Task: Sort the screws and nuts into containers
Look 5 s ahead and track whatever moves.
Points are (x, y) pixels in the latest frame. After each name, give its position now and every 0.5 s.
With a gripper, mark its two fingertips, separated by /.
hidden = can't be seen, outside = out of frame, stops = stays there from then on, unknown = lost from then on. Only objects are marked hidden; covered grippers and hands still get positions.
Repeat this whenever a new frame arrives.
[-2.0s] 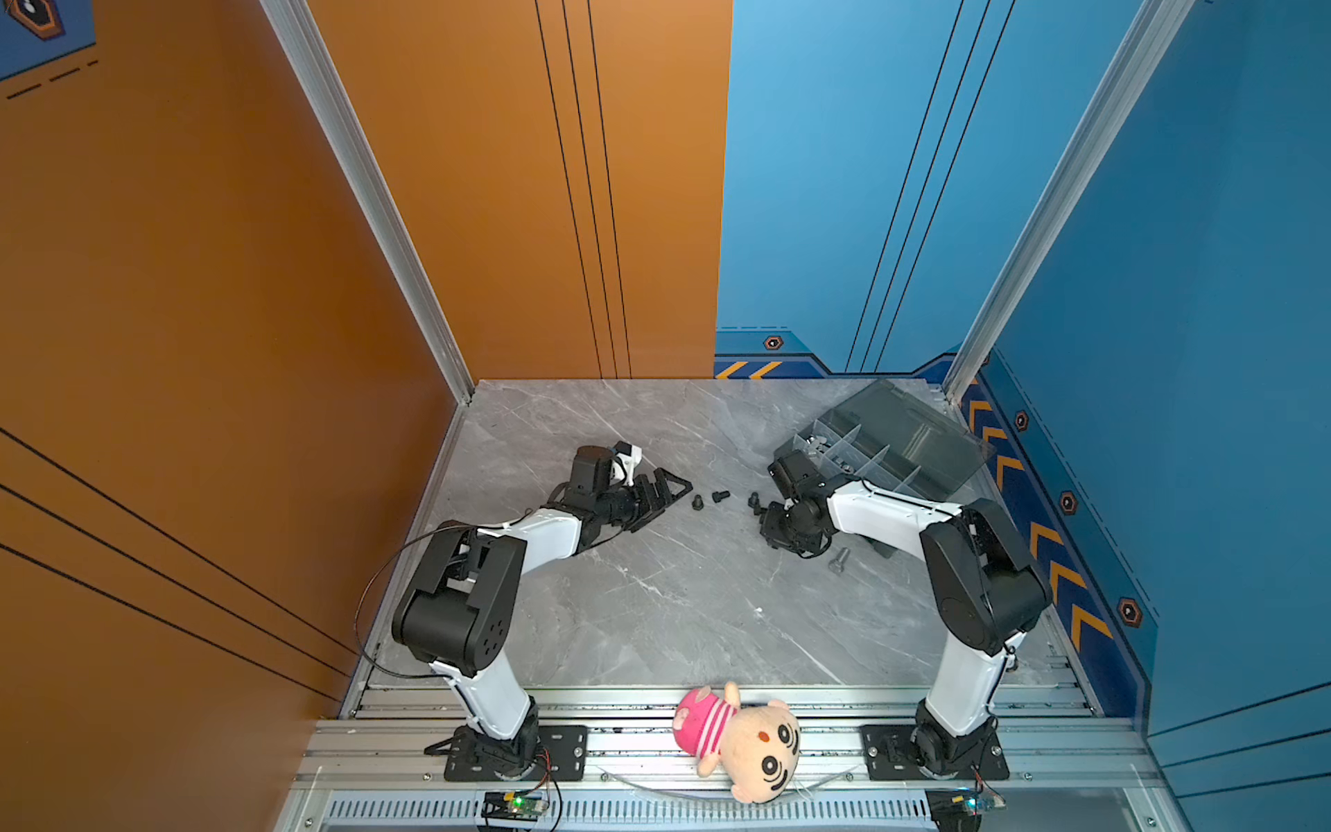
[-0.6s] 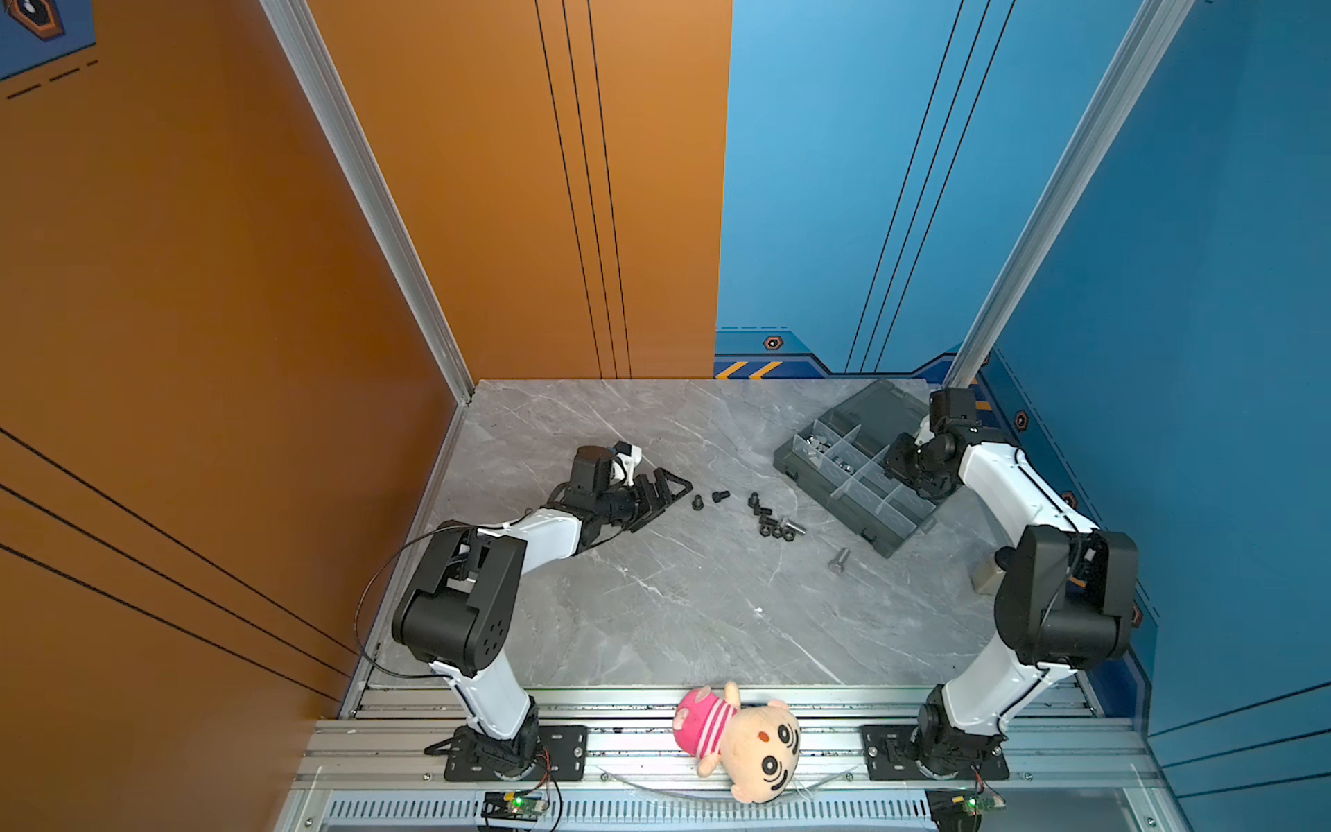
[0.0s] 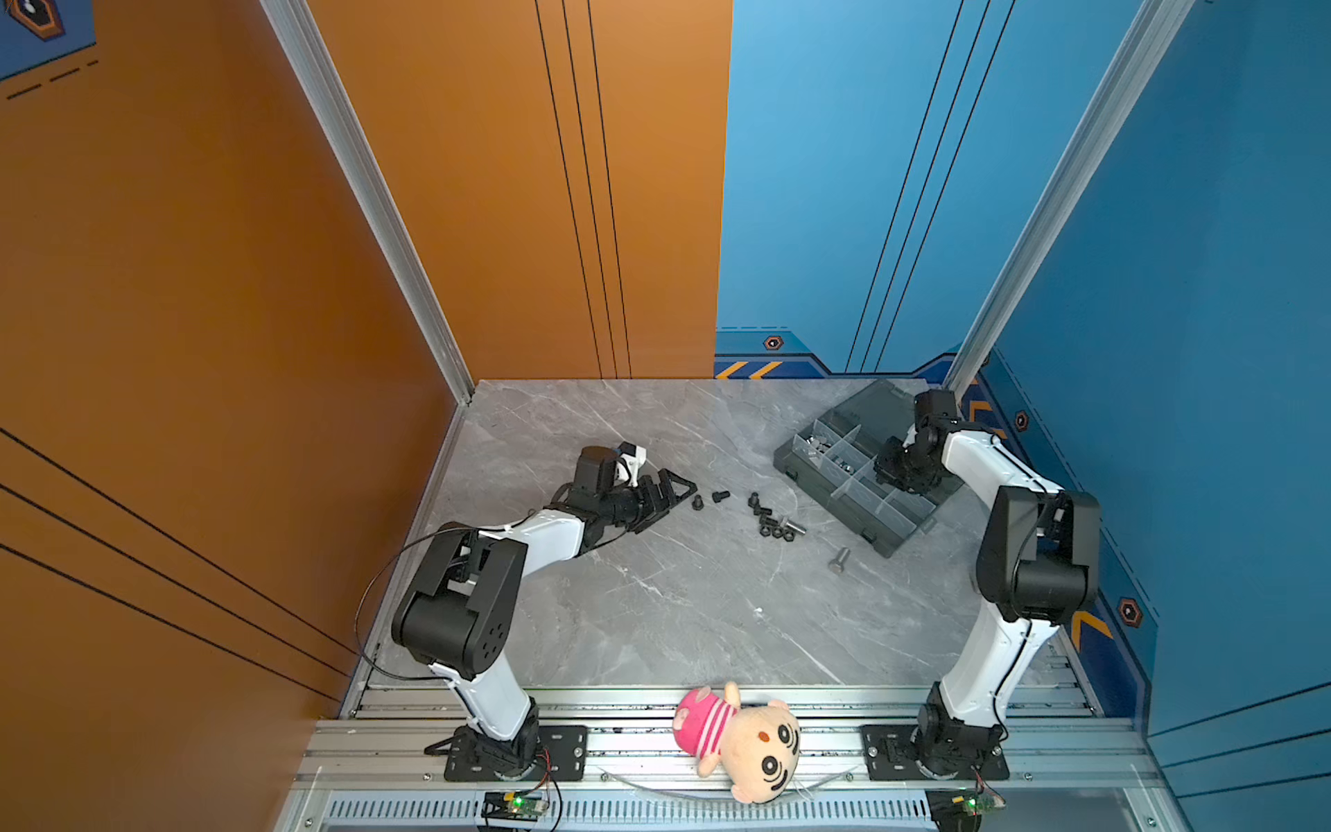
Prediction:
robot's right gripper: (879, 475)/(883, 478) (874, 473)/(886, 481) (840, 463)/(855, 471) (784, 515)/(801, 521) (757, 517)/(774, 519) (756, 519)/(773, 519) (755, 520)/(771, 520) (752, 522)/(769, 521) (753, 527)/(770, 526) (752, 529)/(769, 528) (758, 539)/(775, 539)

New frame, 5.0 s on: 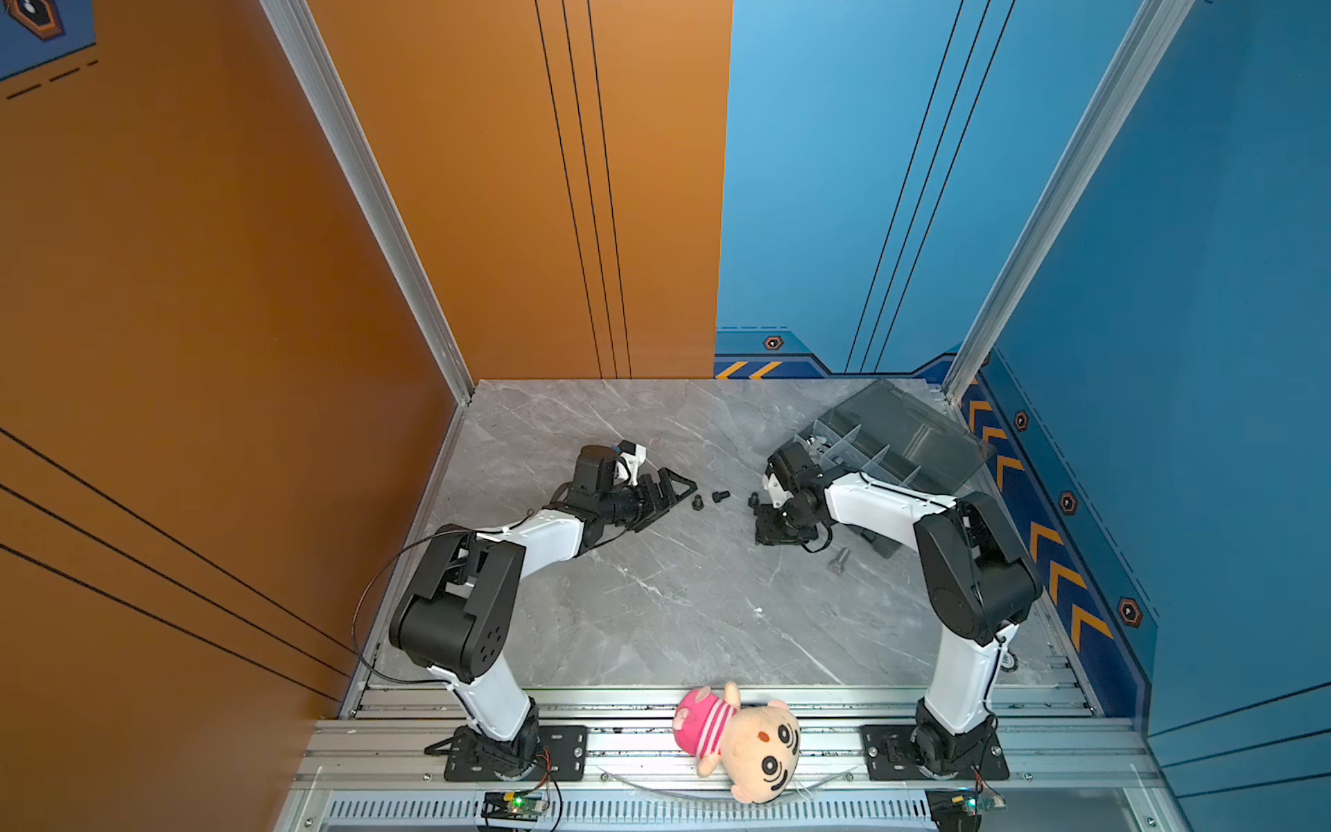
robot's right gripper: (758, 539)/(775, 539) (756, 539)/(773, 539) (759, 536)/(772, 536) (763, 534)/(770, 534) (789, 505)/(797, 506) (878, 472)/(886, 475) (874, 477)/(881, 481) (870, 468)/(887, 476) (819, 486)/(838, 492) (784, 535)/(805, 538) (786, 540)/(806, 544)

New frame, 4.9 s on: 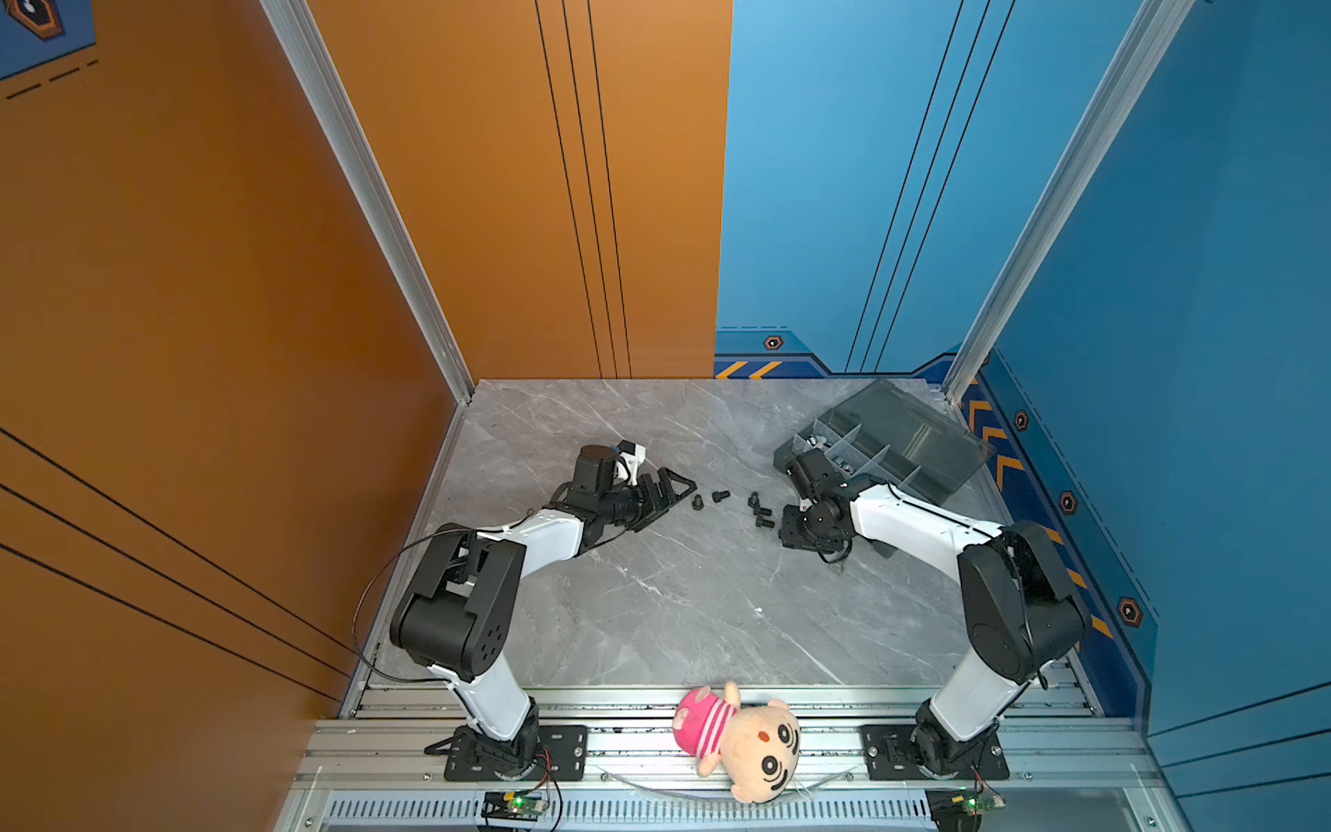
robot's right gripper: (785, 539)/(806, 543) (787, 543)/(808, 547) (791, 542)/(808, 546) (789, 537)/(805, 540) (791, 536)/(805, 538) (796, 535)/(803, 536) (835, 501)/(842, 503) (883, 469)/(890, 472) (873, 472)/(885, 478) (864, 462)/(882, 471) (800, 516)/(819, 523)

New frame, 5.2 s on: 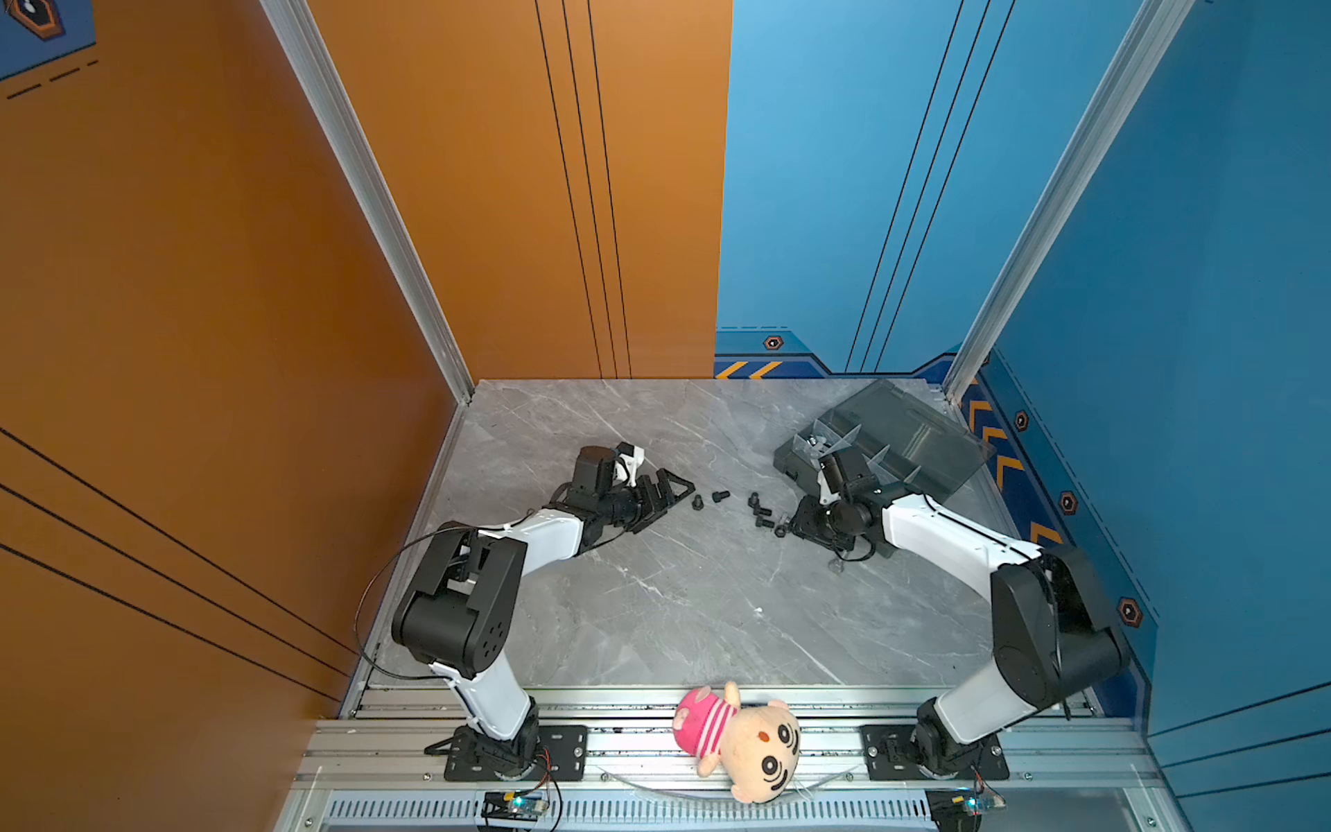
robot's right gripper: (790, 527)/(809, 535) (774, 531)/(793, 538) (771, 532)/(790, 537) (772, 529)/(789, 532) (778, 531)/(786, 532) (796, 506)/(804, 508) (881, 475)/(888, 479) (876, 471)/(884, 475) (871, 471)/(886, 479) (871, 463)/(890, 473) (846, 493)/(868, 503)

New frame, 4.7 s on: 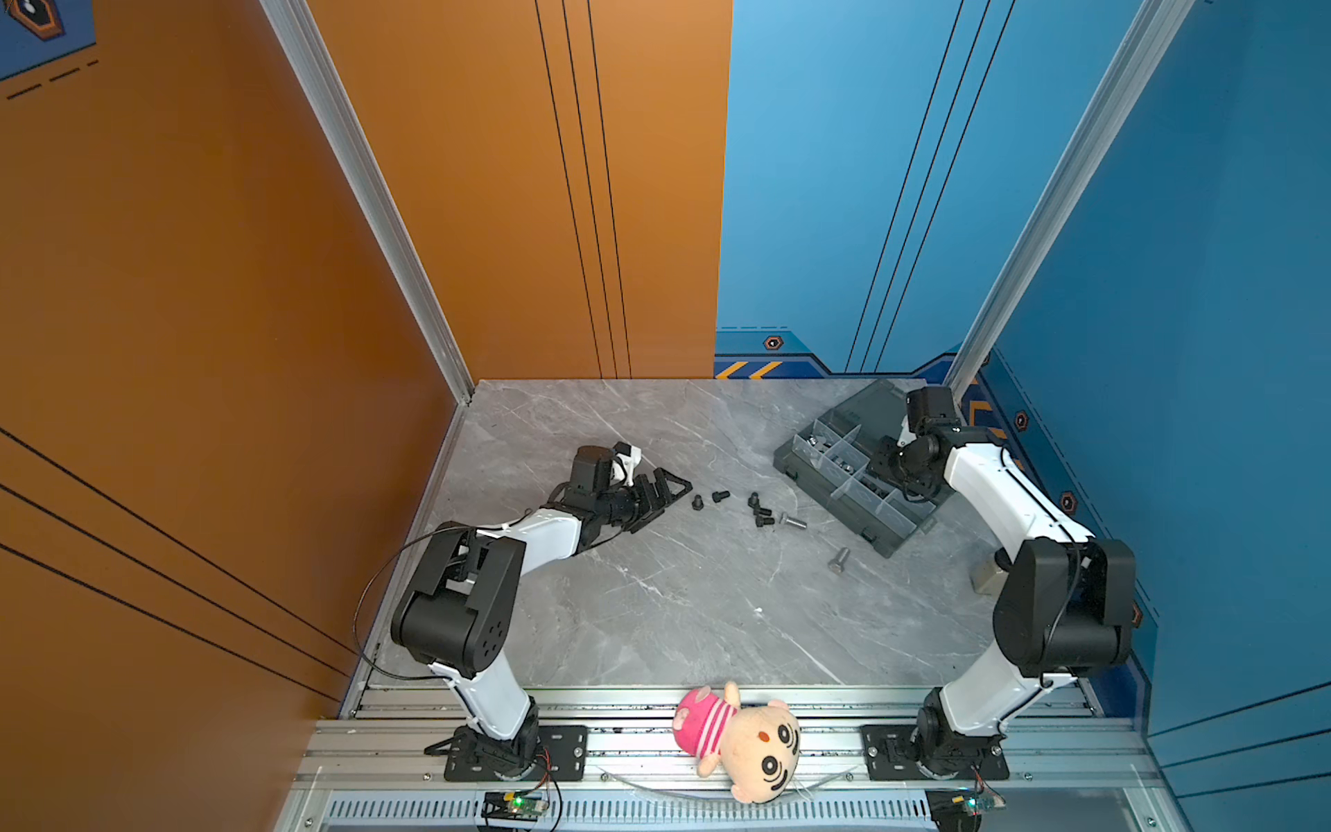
robot's right gripper: (867, 469)/(889, 479) (836, 496)/(859, 504) (802, 503)/(824, 506) (766, 491)/(787, 492) (745, 485)/(765, 485) (743, 490)/(760, 489) (749, 494)/(760, 493) (751, 496)/(758, 495) (757, 493)/(761, 493) (801, 446)/(805, 447) (802, 450)/(806, 451)

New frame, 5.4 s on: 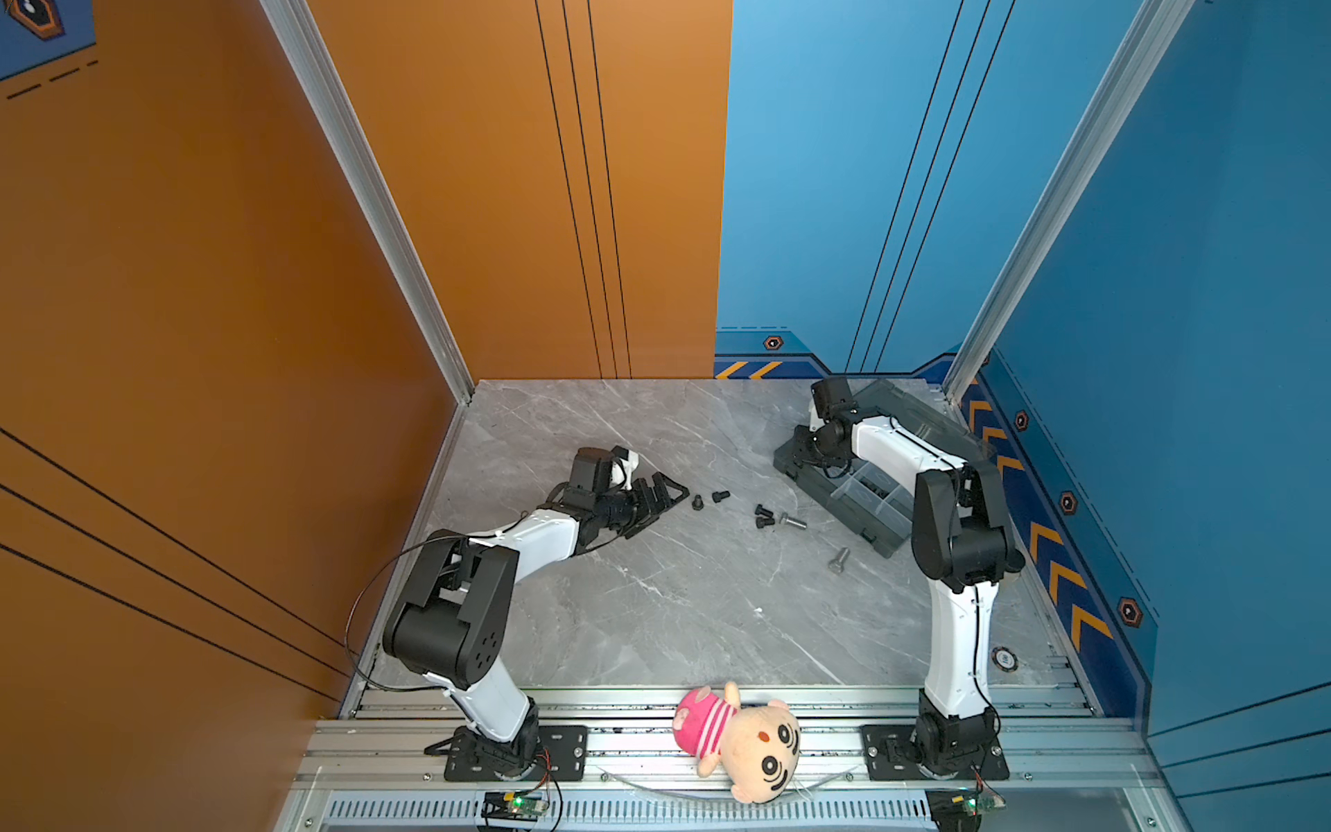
robot's right gripper: (797, 454)/(805, 456) (801, 446)/(816, 449) (768, 444)/(785, 447) (712, 484)/(728, 482) (691, 499)/(707, 494) (689, 509)/(704, 503) (689, 506)/(703, 501) (693, 502)/(699, 499) (720, 480)/(726, 479) (790, 431)/(796, 432) (806, 445)/(811, 446)

